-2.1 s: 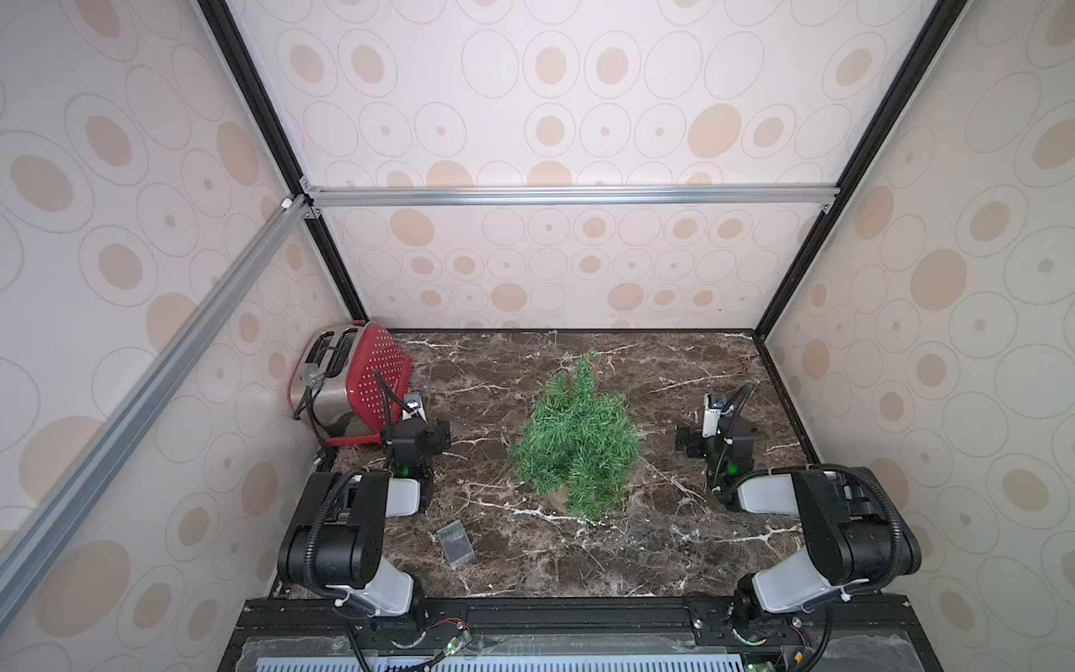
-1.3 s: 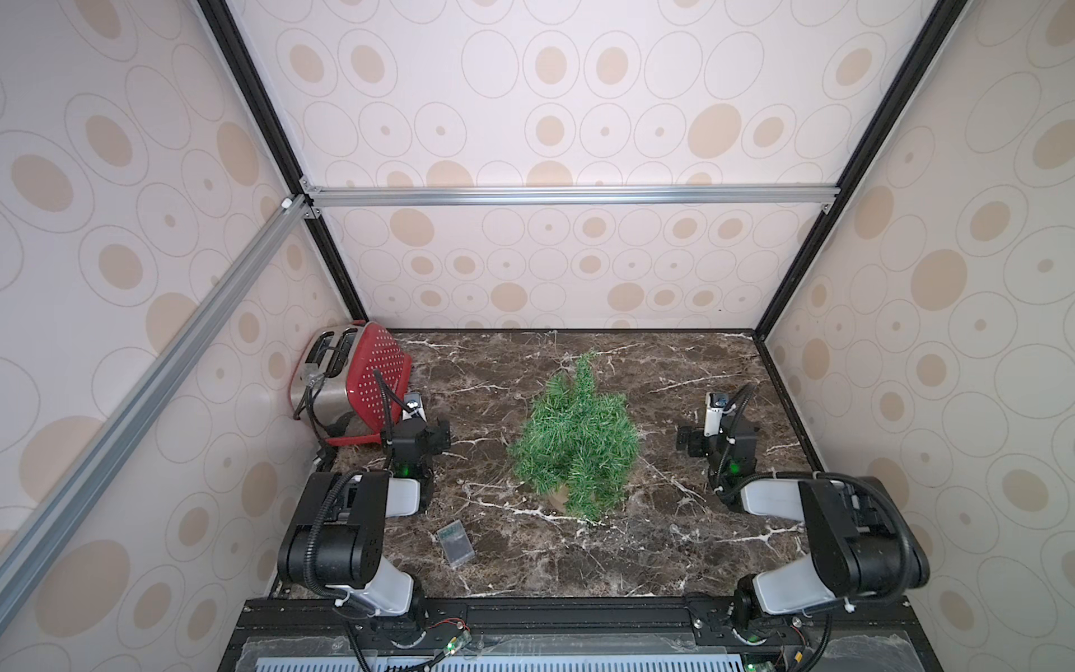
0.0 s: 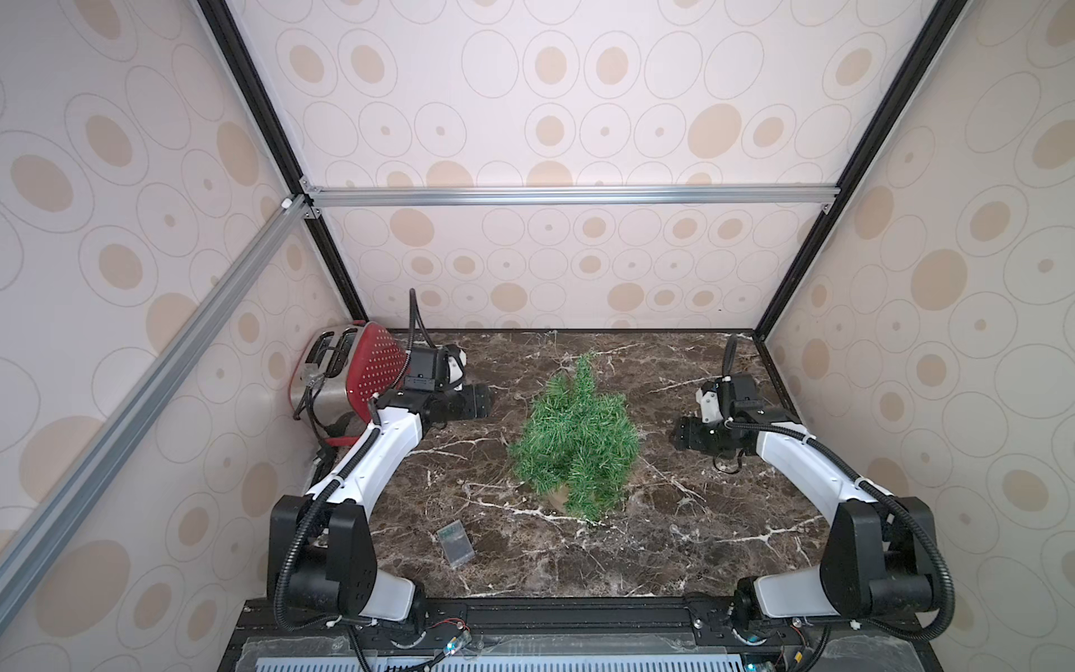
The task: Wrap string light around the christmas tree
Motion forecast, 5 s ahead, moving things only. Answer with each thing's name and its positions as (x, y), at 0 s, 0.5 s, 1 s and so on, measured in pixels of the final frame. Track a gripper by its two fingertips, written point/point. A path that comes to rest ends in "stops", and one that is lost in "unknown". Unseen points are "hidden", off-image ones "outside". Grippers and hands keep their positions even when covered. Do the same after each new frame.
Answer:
left gripper: (489, 398)/(487, 413) (501, 441)/(495, 458) (508, 452)/(502, 468) (511, 458)/(508, 465) (511, 449)/(509, 454) (512, 439)/(510, 444) (506, 427)/(504, 432) (492, 420)/(490, 437) (489, 425)/(487, 444) (496, 432)/(493, 451) (504, 439)/(499, 459)
right gripper: (674, 428)/(674, 445) (661, 461)/(663, 478) (658, 464)/(660, 483) (657, 466)/(658, 484) (656, 459)/(658, 477) (655, 452)/(657, 470) (640, 450)/(642, 469) (630, 457)/(635, 475) (625, 486)/(630, 502) (631, 486)/(635, 499) (637, 487)/(641, 496)

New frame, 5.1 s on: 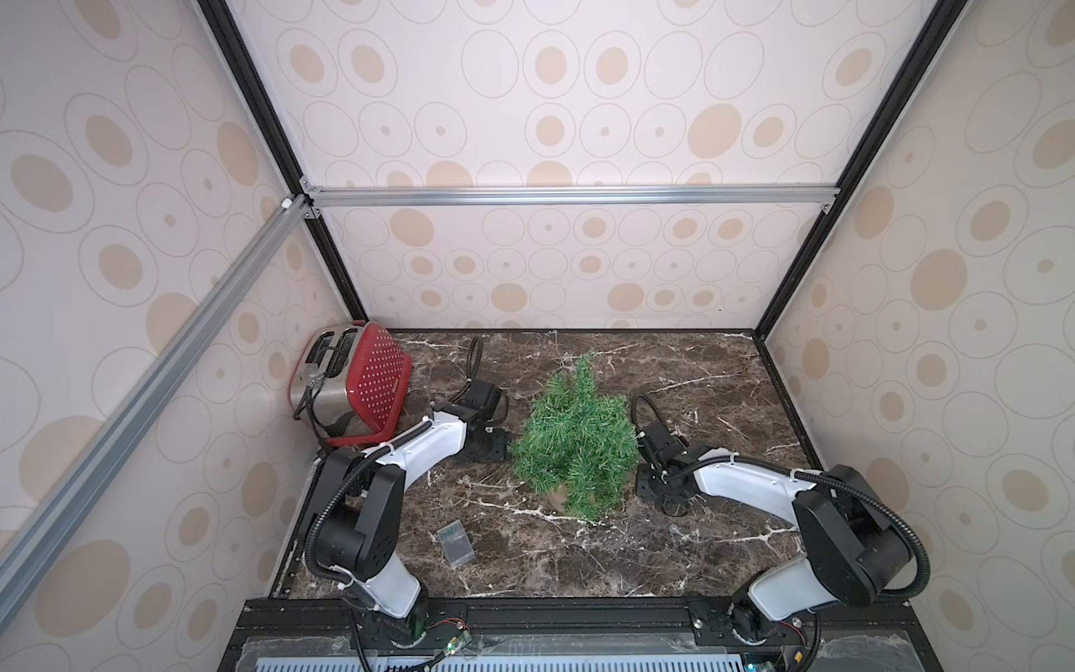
left gripper: (506, 440)/(501, 460) (509, 445)/(505, 456) (512, 442)/(509, 449) (515, 435)/(512, 440) (516, 426)/(513, 431) (512, 414)/(510, 419) (511, 411)/(510, 417) (509, 407)/(509, 414) (506, 397)/(506, 405) (504, 388)/(502, 402) (510, 400)/(504, 417)
right gripper: (638, 487)/(642, 496) (641, 486)/(644, 492) (644, 478)/(647, 483) (648, 464)/(651, 469) (649, 450)/(651, 456) (638, 436)/(640, 445) (635, 431)/(638, 442) (632, 426)/(637, 439) (631, 403)/(634, 416) (642, 372)/(643, 386) (665, 376)/(664, 391)

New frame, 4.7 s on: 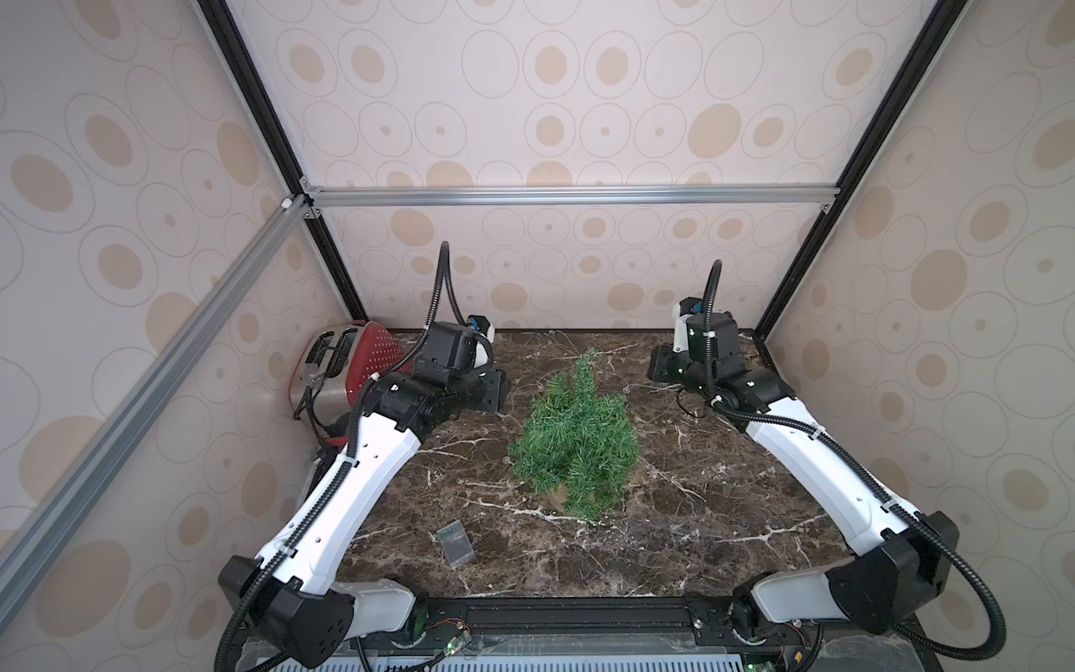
left gripper: (504, 386)/(501, 403) (514, 408)/(507, 426) (519, 434)/(509, 451) (518, 443)/(506, 458) (515, 450)/(502, 464) (510, 454)/(502, 463) (508, 456)/(504, 462) (506, 453)/(503, 458) stops
right gripper: (650, 361)/(650, 376) (675, 385)/(673, 400) (687, 410)/(683, 425) (685, 418)/(681, 433) (681, 422)/(678, 438) (679, 427)/(675, 444) (679, 437)/(675, 453) (657, 456)/(656, 474) (645, 464)/(649, 481) (641, 461)/(648, 477) (643, 466)/(647, 473)

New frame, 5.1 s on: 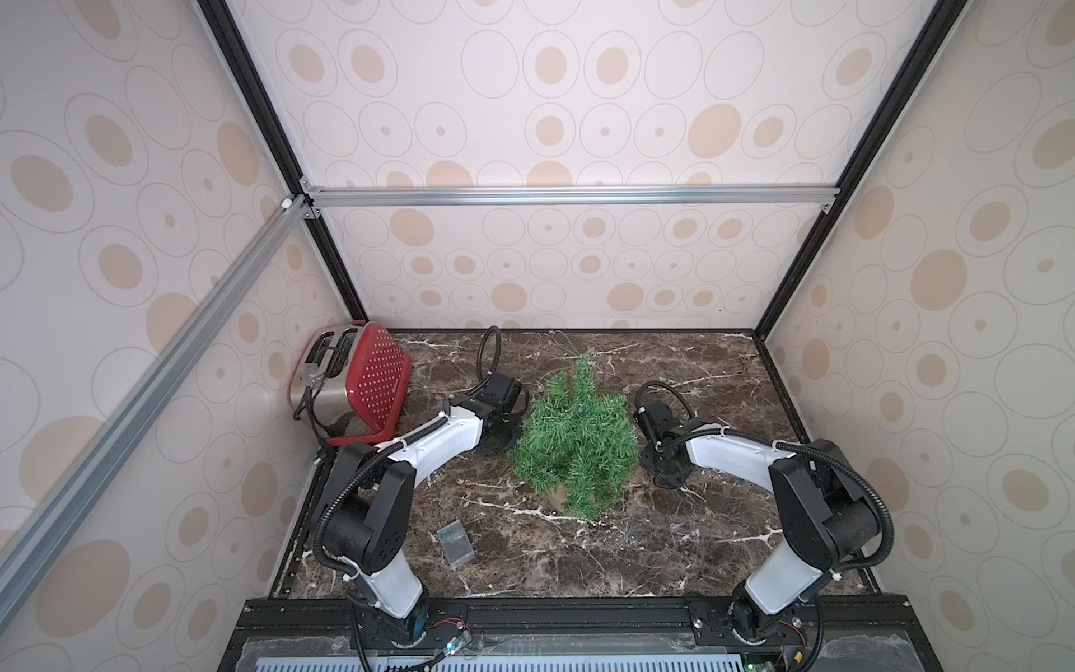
string light with clear battery box: (537, 509) (539, 504) (553, 484) (576, 441) (597, 411) (629, 394) (628, 417) (617, 432) (607, 446) (601, 457) (588, 468)
left gripper: (502, 449)/(499, 454) (509, 435)/(506, 440) (504, 405)/(502, 410) (485, 389)/(484, 394) (476, 370)/(476, 375) (465, 355)/(465, 360) (470, 351)/(470, 356) (475, 348)/(475, 353) (479, 347)/(479, 352) (480, 354)/(480, 359) (481, 362)/(481, 367)
right gripper: (643, 467)/(647, 472) (643, 452)/(647, 457) (670, 386)/(672, 391) (706, 323)/(707, 328) (737, 260)/(735, 265) (779, 274)/(776, 279) (775, 315)/(772, 320) (747, 351)/(746, 357) (718, 389)/(718, 396) (683, 435)/(682, 446) (647, 464)/(649, 477)

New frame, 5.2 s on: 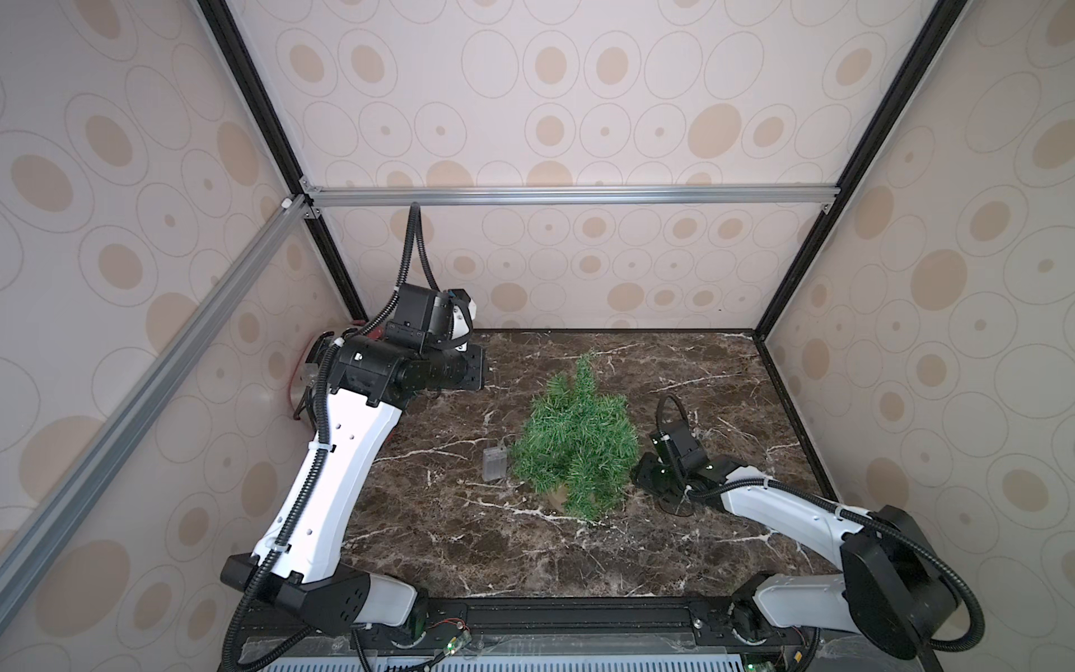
string light with clear battery box: (581, 472) (578, 475) (578, 474) (578, 474) (578, 474) (580, 469) (585, 457) (591, 435) (588, 427) (576, 455) (570, 463)
left gripper: (482, 366)/(482, 371) (483, 371)/(483, 376) (484, 373)/(484, 378) (485, 384)/(485, 389) (484, 393)/(484, 398) (486, 382)/(486, 387) (489, 365)/(489, 370) (485, 354)/(485, 359) (491, 361)/(491, 366) (508, 389)/(508, 394) (508, 416)/(508, 421)
right gripper: (633, 470)/(637, 486) (629, 475)/(636, 491) (631, 477)/(639, 490) (635, 480)/(640, 488) (636, 478)/(639, 483) (644, 445)/(647, 450) (665, 379)/(666, 384) (690, 322)/(689, 327) (690, 319)/(688, 324) (636, 379)/(635, 384) (600, 417)/(600, 422)

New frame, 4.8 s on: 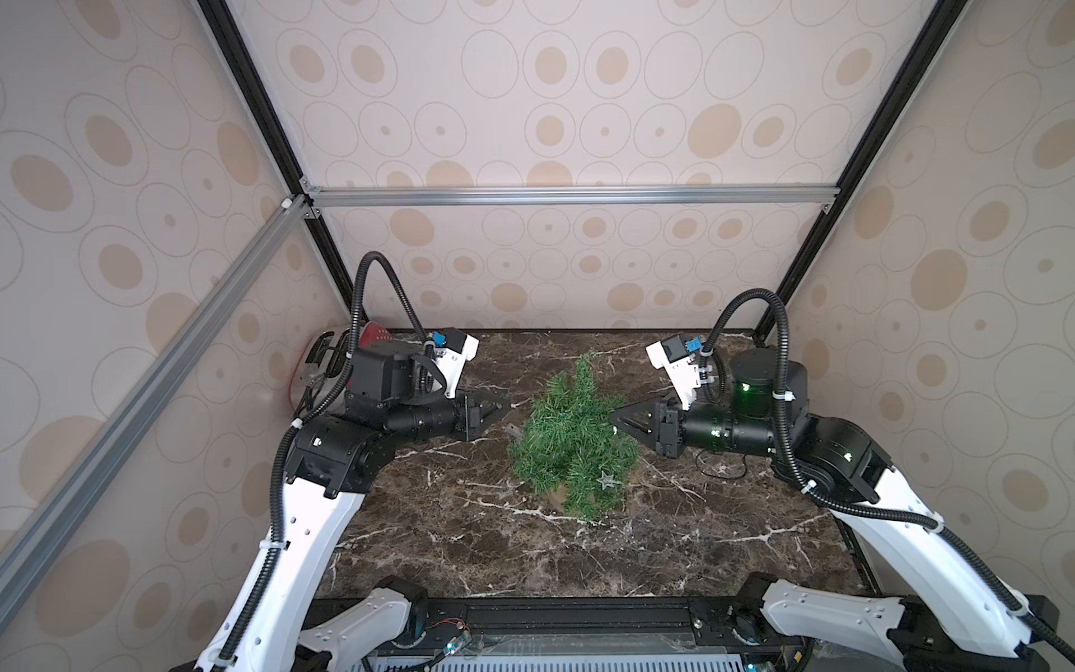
left gripper: (511, 403)/(511, 408) (504, 435)/(504, 440) (518, 441)/(518, 446) (534, 469)/(534, 474) (575, 483)/(575, 488) (601, 465)/(601, 470) (607, 461)/(607, 466) (608, 454)/(608, 459) (596, 450)/(596, 455) stops
right gripper: (610, 413)/(610, 418) (586, 423)/(586, 428) (583, 423)/(583, 428) (582, 421)/(582, 426) (587, 418)/(587, 423) (590, 414)/(590, 420) (593, 411)/(593, 421) (596, 410)/(596, 425) (608, 408)/(606, 423) (704, 415)/(700, 428) (677, 487)/(674, 506)

